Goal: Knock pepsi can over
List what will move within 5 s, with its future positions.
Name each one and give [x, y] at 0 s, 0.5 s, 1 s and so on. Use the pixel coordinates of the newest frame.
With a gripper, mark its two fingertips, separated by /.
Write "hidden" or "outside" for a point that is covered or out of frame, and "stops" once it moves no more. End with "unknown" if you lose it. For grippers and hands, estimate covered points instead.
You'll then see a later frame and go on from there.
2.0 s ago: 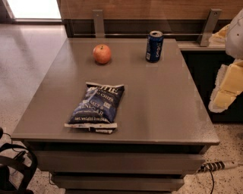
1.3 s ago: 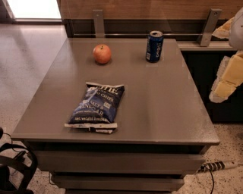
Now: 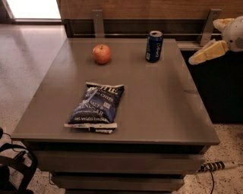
robot gripper: [191, 61]/[214, 23] [184, 57]/[206, 23] [182, 57]/[204, 24] [168, 58]/[188, 29] [159, 59]/[180, 32] [153, 57]/[174, 33] [148, 56]/[169, 35] [146, 54]/[161, 37] [147, 50]/[153, 41] stops

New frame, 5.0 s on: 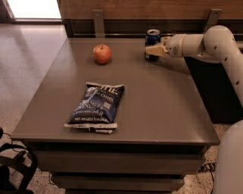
blue pepsi can: [153, 45] [159, 43] [162, 42] [164, 44] [166, 45] [167, 48] [166, 52] [164, 54] [162, 55] [159, 57] [159, 58]
robot gripper: [146, 50]/[151, 41] [152, 49]/[157, 39] [156, 50]/[161, 40] [158, 51]/[162, 41] [161, 52]/[164, 42] [162, 56]/[165, 46] [161, 59]/[164, 50] [160, 62]/[163, 52] [158, 62]/[161, 52] [156, 64]/[160, 52] [156, 69]/[162, 50]

